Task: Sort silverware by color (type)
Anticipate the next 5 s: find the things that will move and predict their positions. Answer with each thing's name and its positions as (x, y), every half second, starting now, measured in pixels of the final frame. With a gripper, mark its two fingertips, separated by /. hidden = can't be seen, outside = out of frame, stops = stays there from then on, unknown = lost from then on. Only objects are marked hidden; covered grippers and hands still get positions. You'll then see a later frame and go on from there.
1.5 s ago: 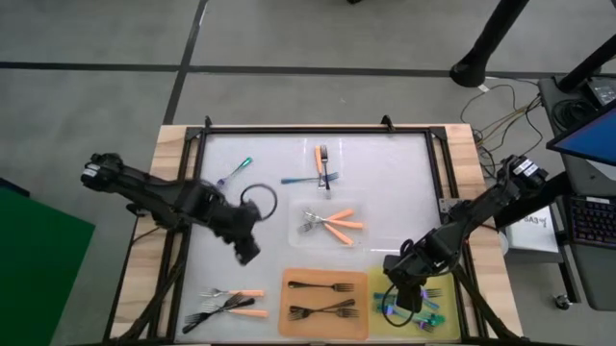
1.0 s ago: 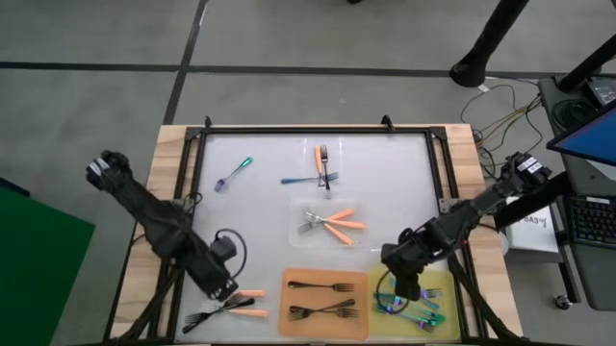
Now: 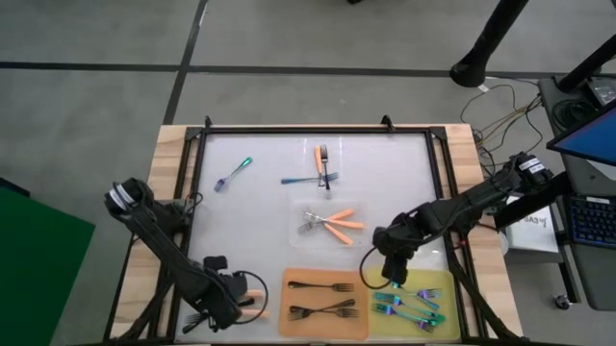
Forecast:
orange-handled fork: (232, 293) (232, 292) (232, 291) (232, 290) (231, 284) (231, 270) (275, 236) (311, 212) (324, 220) (324, 228) (324, 236)
robot's left gripper: (224, 292)/(225, 297) (231, 289)/(231, 294) (229, 288)/(229, 293) (230, 287)/(232, 292) (228, 286)/(229, 287) (234, 274)/(234, 275) (276, 234)/(277, 235) (312, 213)/(312, 213) (322, 220)/(323, 221) (323, 226)/(324, 227) (315, 231)/(318, 237)
robot's right gripper: (389, 269)/(390, 264) (388, 269)/(389, 264) (387, 269)/(389, 264) (385, 270)/(386, 265) (383, 270)/(385, 266) (383, 270)/(385, 266) (377, 262)/(379, 258) (372, 252)/(374, 248) stops

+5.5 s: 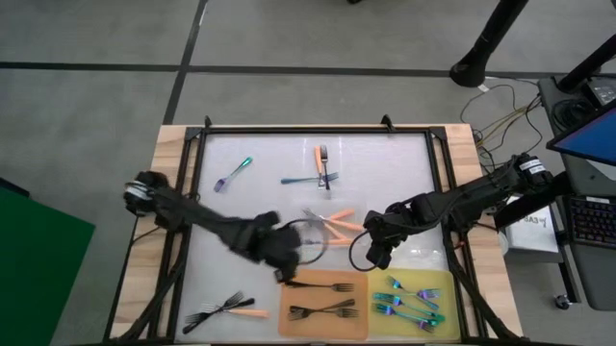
black fork: (219, 310) (219, 310) (219, 310) (219, 310) (220, 310) (220, 308) (225, 303) (244, 293) (273, 288) (296, 293) (320, 299)
robot's left gripper: (289, 243)/(291, 250) (227, 304)/(229, 310) (214, 314)/(217, 320) (217, 308)/(220, 314) (218, 310)/(219, 311) (217, 312)/(217, 312) (219, 308)/(219, 308) (239, 295)/(239, 295) (277, 286)/(277, 286) (300, 283)/(300, 283) (320, 301)/(320, 301)
robot's right gripper: (372, 251)/(374, 247) (370, 248)/(372, 244) (369, 247)/(372, 243) (369, 247)/(372, 243) (369, 247)/(372, 243) (369, 245)/(371, 241) (369, 245)/(371, 241) (365, 246)/(368, 242) (357, 242)/(359, 238) stops

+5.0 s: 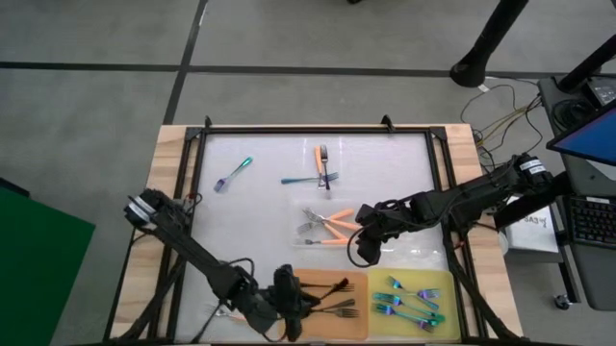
black fork: (320, 299) (323, 304) (327, 309) stops
black fork: (213, 314) (213, 314) (213, 314) (213, 314) (213, 314) (213, 314) (213, 314) (212, 310) (211, 308) (232, 302) (263, 284)
robot's left gripper: (320, 301)/(320, 301) (319, 310)/(319, 310) (288, 303)/(288, 304) (233, 318)/(234, 319) (211, 329)/(213, 332) (204, 325)/(210, 330) (206, 319)/(213, 323) (205, 318)/(205, 318) (206, 316)/(206, 316) (232, 307)/(232, 307) (263, 284)/(263, 284)
robot's right gripper: (356, 242)/(358, 238) (356, 242)/(358, 238) (356, 242)/(358, 238) (354, 235)/(356, 232) (353, 233)/(356, 230) (353, 233)/(356, 229) (353, 233)/(356, 230) (353, 233)/(356, 230) (353, 233)/(356, 230) (353, 233)/(356, 230) (342, 233)/(344, 229)

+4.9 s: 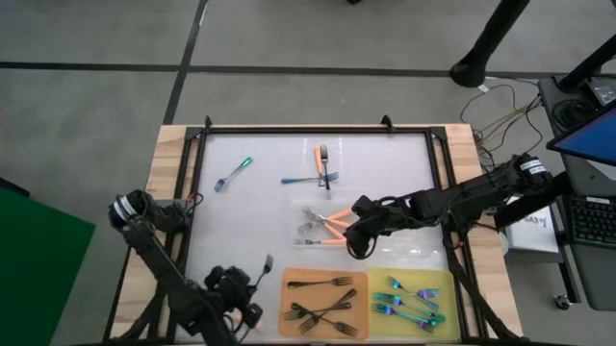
black fork: (256, 285) (293, 276) (303, 301) (307, 303) (311, 304) stops
robot's left gripper: (255, 288)/(256, 288) (292, 278)/(292, 278) (306, 299)/(306, 299) (308, 301)/(308, 303) (307, 299)/(307, 303) (272, 322)/(272, 326) (239, 329)/(238, 333) (230, 318)/(230, 321) (230, 320)/(230, 323) (233, 316)/(234, 319) (235, 313)/(236, 322)
robot's right gripper: (344, 234)/(346, 230) (339, 227)/(342, 224) (339, 227)/(342, 223) (339, 227)/(341, 223) (339, 227)/(341, 223) (339, 227)/(341, 223) (339, 225)/(341, 221) stops

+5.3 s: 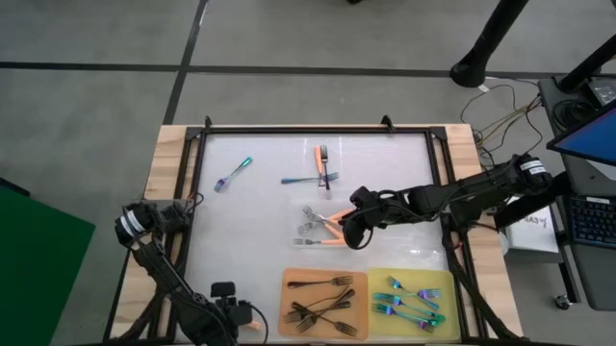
orange-handled fork: (233, 316) (233, 313) (234, 307) (252, 283) (275, 254) (306, 217) (315, 201) (319, 190) (322, 189) (326, 187) (330, 187)
robot's left gripper: (235, 312)/(236, 324) (235, 312)/(236, 321) (235, 313)/(235, 315) (244, 288)/(245, 290) (281, 251)/(282, 253) (308, 205)/(309, 206) (316, 191)/(317, 191) (322, 186)/(323, 187) (328, 183)/(330, 184) (327, 181)/(330, 183) (322, 186)/(327, 189)
robot's right gripper: (339, 221)/(341, 218) (338, 221)/(341, 218) (338, 222)/(341, 219) (338, 222)/(341, 219) (338, 215)/(340, 212) (335, 199)/(336, 196) (329, 182)/(331, 179) (329, 170)/(333, 166) (328, 167)/(332, 163) (331, 164)/(332, 163) (334, 168)/(335, 167)

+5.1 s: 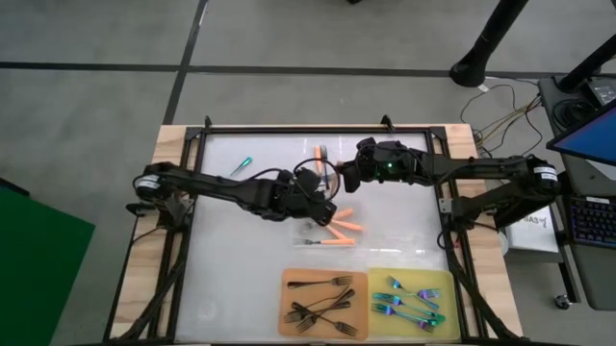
orange-handled fork: (331, 187) (342, 205) (339, 205) (337, 206) (334, 207) (332, 209) (329, 211) stops
robot's left gripper: (318, 186)/(323, 189) (273, 175)/(278, 179) (252, 158)/(257, 163) (238, 163)/(244, 166) (239, 166)/(244, 169) (239, 165)/(244, 169) (239, 160)/(243, 165) (233, 152)/(238, 156) (230, 148)/(235, 152) stops
robot's right gripper: (335, 166)/(336, 165) (340, 182)/(341, 181) (333, 185)/(334, 183) (327, 196)/(328, 194) (323, 205)/(327, 196) (319, 174)/(325, 170) (320, 170)/(327, 168) (325, 165)/(331, 163) (324, 165)/(331, 163) (323, 166)/(330, 165) (319, 173)/(326, 172)

